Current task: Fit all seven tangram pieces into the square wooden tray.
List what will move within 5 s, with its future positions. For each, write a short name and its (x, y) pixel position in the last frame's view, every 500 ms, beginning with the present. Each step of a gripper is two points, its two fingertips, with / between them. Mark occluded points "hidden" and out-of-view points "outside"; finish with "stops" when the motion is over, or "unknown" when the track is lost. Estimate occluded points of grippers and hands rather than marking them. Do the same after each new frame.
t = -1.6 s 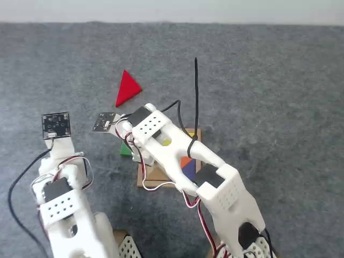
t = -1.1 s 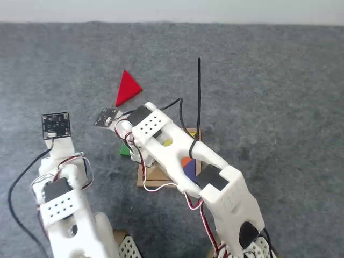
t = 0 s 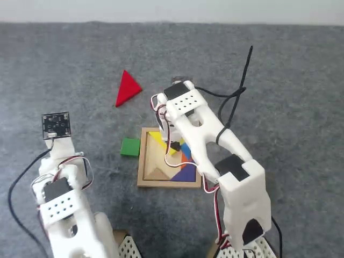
small blue triangle: (186, 149) (187, 150) (188, 150) (189, 150) (187, 153) (185, 156) (184, 156) (179, 159) (175, 162) hidden hidden
right gripper: (176, 147)/(189, 143) (183, 145)/(195, 141) (190, 142)/(200, 139) (197, 139)/(205, 138) (190, 144)/(199, 143) (183, 149)/(192, 148) (185, 151)/(194, 151) (184, 154)/(193, 155) (173, 161)/(180, 160) (169, 165)/(175, 163) (171, 167)/(178, 165)

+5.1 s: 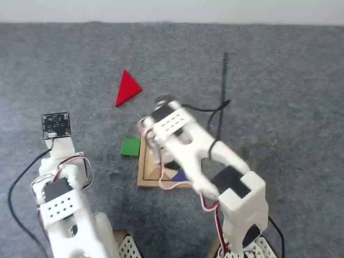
left gripper: (69, 164)/(82, 163) (69, 164)/(82, 163) (69, 164)/(82, 163) (69, 164)/(82, 163) (74, 161)/(88, 161) (92, 152)/(111, 154) (109, 144)/(133, 147) (108, 144)/(131, 147) (114, 146)/(136, 150) (118, 146)/(140, 150) (117, 145)/(138, 147)
right gripper: (171, 167)/(178, 165) (173, 162)/(180, 160) (175, 156)/(182, 155) (187, 150)/(195, 148) (213, 143)/(220, 142) (222, 142)/(230, 142) (232, 142)/(240, 143) stops

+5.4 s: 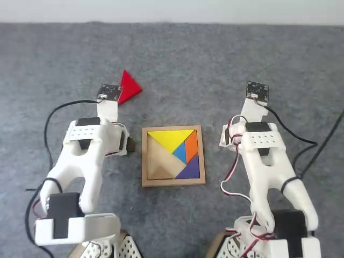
green square: hidden (124, 145) (124, 145) (126, 149) (126, 149) (126, 149) hidden (137, 149) hidden hidden hidden
left gripper: (114, 143)/(135, 146) (117, 141)/(137, 145) (115, 140)/(134, 143) (118, 147)/(140, 153) (119, 148)/(140, 152) (119, 148)/(140, 152) (118, 148)/(137, 153) (126, 151)/(145, 158) (162, 161)/(179, 174) (164, 161)/(181, 175) (164, 161)/(185, 176)

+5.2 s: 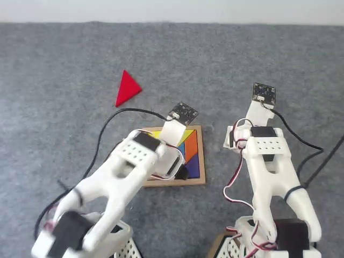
left gripper: (164, 161)/(187, 177) (124, 144)/(139, 149) (88, 127)/(93, 126) (88, 129)/(92, 128) (88, 129)/(92, 128) (98, 116)/(113, 117) (109, 103)/(133, 106) (117, 91)/(150, 97) (116, 88)/(148, 93) (116, 85)/(146, 89) (115, 86)/(143, 92)
right gripper: (236, 143)/(244, 145) (205, 157)/(212, 156) (170, 172)/(177, 169) (174, 168)/(181, 165) (180, 166)/(186, 163) (194, 159)/(201, 157) (209, 152)/(216, 151) (220, 147)/(228, 146) stops

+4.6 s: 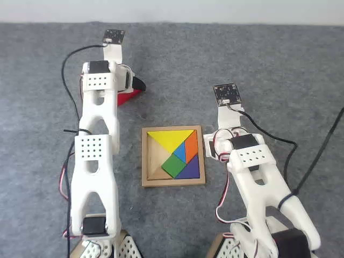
large red triangle: (127, 89) (126, 92) (124, 95) (123, 100) (122, 104) (122, 104) (122, 105) (121, 105) (121, 104) (120, 104) (126, 110)
left gripper: (116, 84)/(146, 88) (115, 87)/(143, 92) (115, 89)/(139, 97) (114, 91)/(137, 102) (113, 94)/(135, 109) (111, 95)/(134, 115) (112, 96)/(136, 117) (112, 96)/(136, 117) (112, 95)/(131, 111) (112, 94)/(126, 105) (116, 99)/(126, 109)

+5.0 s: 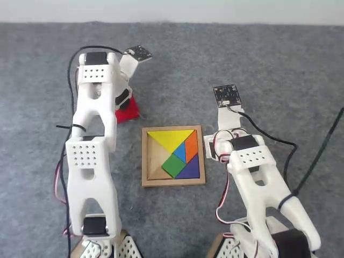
large red triangle: (126, 110) (126, 109) (126, 109) (126, 109) (124, 111) (122, 112) (120, 113) (120, 113) (120, 113) (120, 113) (124, 117)
left gripper: (116, 99)/(126, 109) (118, 99)/(132, 111) (118, 99)/(138, 113) (118, 98)/(145, 116) (118, 102)/(141, 115) (117, 106)/(138, 114) (117, 109)/(135, 113) (101, 100)/(117, 99) (86, 91)/(98, 86) (90, 99)/(100, 100) (100, 109)/(108, 113)

